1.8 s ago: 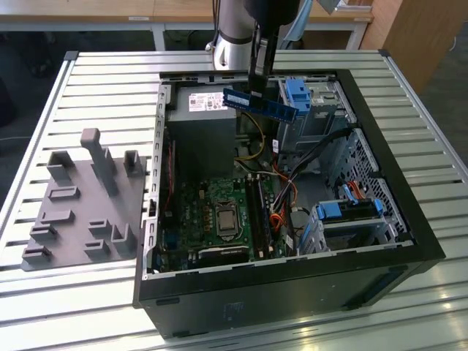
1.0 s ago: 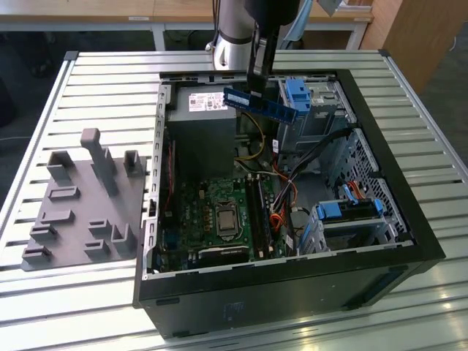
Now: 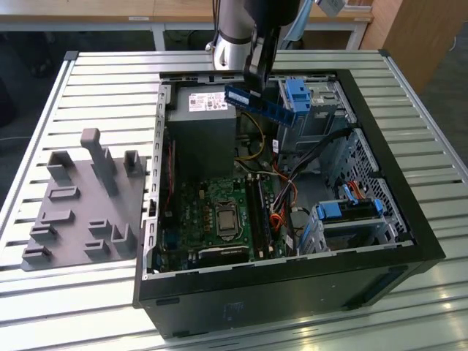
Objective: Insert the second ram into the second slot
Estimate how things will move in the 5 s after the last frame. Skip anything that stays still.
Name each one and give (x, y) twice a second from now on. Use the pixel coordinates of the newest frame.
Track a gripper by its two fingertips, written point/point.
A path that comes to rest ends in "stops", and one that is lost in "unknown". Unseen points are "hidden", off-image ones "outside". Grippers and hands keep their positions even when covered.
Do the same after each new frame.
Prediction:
blue RAM stick: (260, 107) (261, 111) (262, 115) (263, 118) (263, 121) (263, 123) stops
gripper: (256, 129)/(255, 131) (257, 131)/(256, 133) (257, 136)/(257, 138) (258, 140)/(257, 142) (258, 142)/(257, 143) stops

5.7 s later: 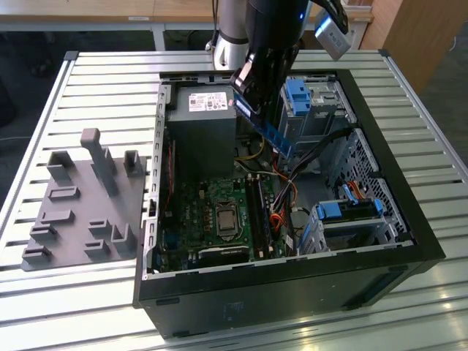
blue RAM stick: (263, 125) (263, 126) (263, 127) (263, 129) (263, 130) (263, 131) (262, 133) (262, 134) (262, 136) (262, 138) (262, 141)
gripper: (259, 144)/(257, 145) (259, 144)/(257, 145) (259, 145)/(257, 146) (259, 146)/(257, 147) (259, 147)/(257, 148) (260, 148)/(258, 148) (260, 148)/(258, 149) (260, 149)/(258, 150) (261, 150)/(258, 151) stops

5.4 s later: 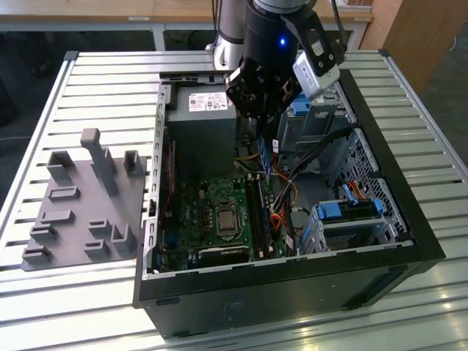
blue RAM stick: (262, 143) (261, 149) (260, 155) (260, 161) (260, 166) (259, 170) (259, 174) (259, 178) (259, 181) stops
gripper: (259, 157)/(257, 157) (259, 161)/(256, 161) (258, 166)/(256, 166) (257, 170)/(255, 170) (256, 173)/(254, 173) (256, 176)/(254, 176) (256, 180)/(254, 180) (256, 183)/(253, 183) (256, 184)/(253, 184) stops

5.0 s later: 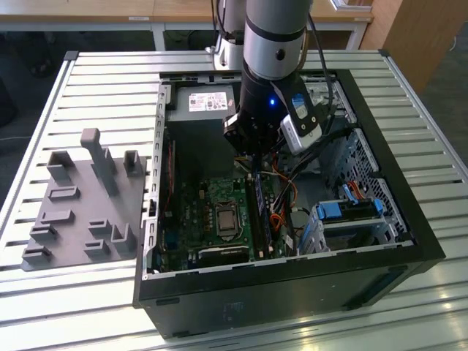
blue RAM stick: (258, 184) (258, 186) (258, 189) (257, 193) (257, 197) (257, 200) (257, 203) (257, 207) (257, 209) (256, 212) (256, 214)
gripper: (255, 187)/(253, 187) (255, 188)/(253, 188) (254, 191)/(252, 191) (254, 194)/(252, 194) (254, 197)/(252, 197) (254, 200)/(251, 200) (254, 203)/(251, 203) (253, 206)/(251, 206) (253, 209)/(250, 209) stops

